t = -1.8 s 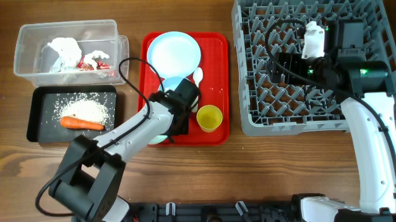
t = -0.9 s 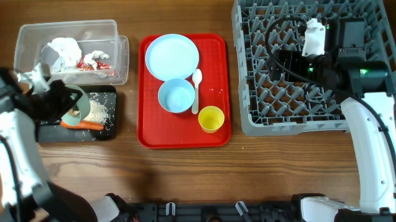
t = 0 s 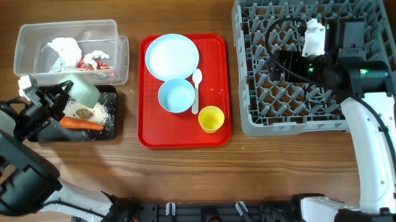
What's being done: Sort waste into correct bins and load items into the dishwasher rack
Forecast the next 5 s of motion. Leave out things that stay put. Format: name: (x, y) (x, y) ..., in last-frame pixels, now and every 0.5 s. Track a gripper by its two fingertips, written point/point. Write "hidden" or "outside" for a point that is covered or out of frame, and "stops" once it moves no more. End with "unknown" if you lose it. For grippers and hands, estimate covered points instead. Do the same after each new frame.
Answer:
green bowl: (81, 90) (119, 106) (165, 124) stops
blue bowl: (176, 96) (176, 96) (189, 91) stops
yellow cup: (211, 119) (211, 119) (211, 119) (211, 119) (211, 119) (211, 117) (205, 84) (200, 39) (207, 40) (207, 41) (249, 46)
white spoon: (196, 90) (196, 90) (206, 90) stops
robot's left gripper: (72, 84)/(72, 84) (130, 100)/(130, 100) (179, 124)/(179, 124) (168, 125)/(184, 128) (182, 93)/(202, 98) (198, 115)/(199, 116) (194, 79)/(194, 79) (193, 42)/(193, 42) (201, 45)/(201, 45) (203, 46)/(203, 45) (204, 47)/(204, 44)
robot's right gripper: (267, 63)/(298, 64) (267, 63)/(298, 64) (267, 63)/(298, 64) (267, 63)/(298, 64) (267, 62)/(298, 63) (267, 61)/(298, 62) (265, 56)/(295, 57) (228, 46)/(242, 28) (217, 49)/(226, 34) (210, 52)/(216, 39) (254, 45)/(262, 41)

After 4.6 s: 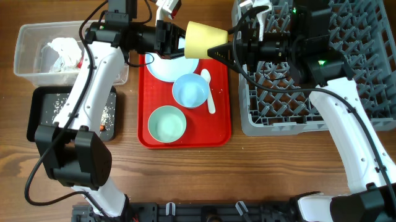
blue bowl: (191, 91) (191, 91) (191, 91) (191, 91) (191, 91) (191, 91) (191, 92) (193, 96) hidden (269, 5) (275, 8)
yellow cup: (206, 41) (260, 47) (274, 81) (287, 111) (285, 113) (285, 113) hidden (285, 113) stops
robot's left gripper: (204, 46)/(204, 45) (203, 47)/(205, 44) (195, 52)/(206, 49) (175, 60)/(192, 59) (170, 70)/(185, 70) (144, 69)/(161, 65) (93, 68)/(121, 53) (80, 68)/(109, 52) stops
robot's right gripper: (209, 52)/(215, 39) (262, 54)/(274, 54) (289, 96)/(311, 101) (276, 103)/(307, 108) (234, 62)/(263, 61) (202, 76)/(219, 76) (204, 93)/(214, 91) (212, 93)/(212, 93) outside outside outside

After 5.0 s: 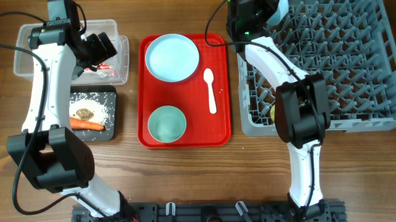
green bowl: (167, 124) (167, 124) (167, 124) (167, 124) (170, 120) (180, 105) (282, 63) (282, 58) (286, 49) (286, 44) (276, 48)
blue bowl: (275, 8) (262, 7) (253, 30) (254, 35) stops
robot's right gripper: outside (255, 1)/outside (237, 5)/outside (184, 82)/(196, 72) (183, 129)/(185, 128) (224, 77)/(224, 77) (298, 55)/(298, 55) (292, 53)/(293, 53) (292, 46)/(292, 46) (295, 49)/(295, 48) (287, 58)/(287, 58)

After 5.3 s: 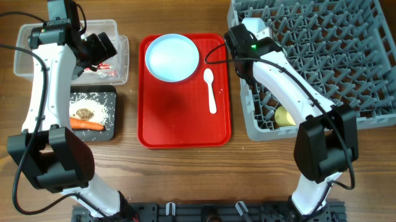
green bowl: (267, 49) hidden hidden (255, 58) (255, 58) hidden hidden (255, 59) stops
blue bowl: (254, 35) (256, 28) stops
yellow cup: (288, 116) (280, 112) (274, 109) stops
light blue plate: (172, 57) (172, 57) (172, 57) (172, 57) (166, 66) (166, 61) hidden hidden hidden (292, 37) (292, 37)
robot's right gripper: (282, 66)/(284, 65) (252, 85)/(261, 82) (215, 67)/(244, 59) (176, 61)/(199, 62) (185, 73)/(193, 75) (197, 76)/(198, 76) (276, 29)/(276, 30) (334, 23)/(335, 23) (312, 28)/(318, 29) (232, 30)/(268, 30) (198, 82)/(215, 79)

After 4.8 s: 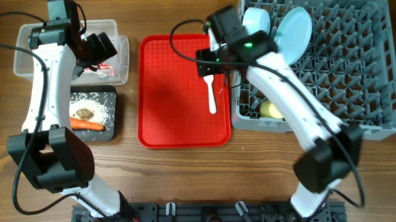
white spoon: (210, 90) (210, 90) (211, 90) (213, 83) (232, 76) (280, 87) (262, 94) stops
robot's right gripper: (199, 65)/(220, 61) (201, 89)/(215, 87) (208, 87)/(217, 87) (210, 90)/(211, 90) (237, 65)/(239, 65) (287, 74)/(289, 75) (269, 65)/(275, 67) (229, 90)/(259, 77) (236, 85)/(270, 72) (231, 82)/(264, 67) (240, 59)/(276, 47)

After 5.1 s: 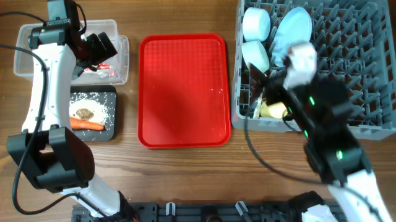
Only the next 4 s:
robot's left gripper: (80, 67)/(109, 52) (80, 67)/(109, 52) (80, 67)/(109, 52) (80, 67)/(109, 52) (49, 63)/(84, 44) (77, 115)/(107, 104) (85, 122)/(115, 113) stops
robot's right gripper: (252, 65)/(288, 55) (281, 108)/(316, 105) (280, 113)/(314, 110) stops

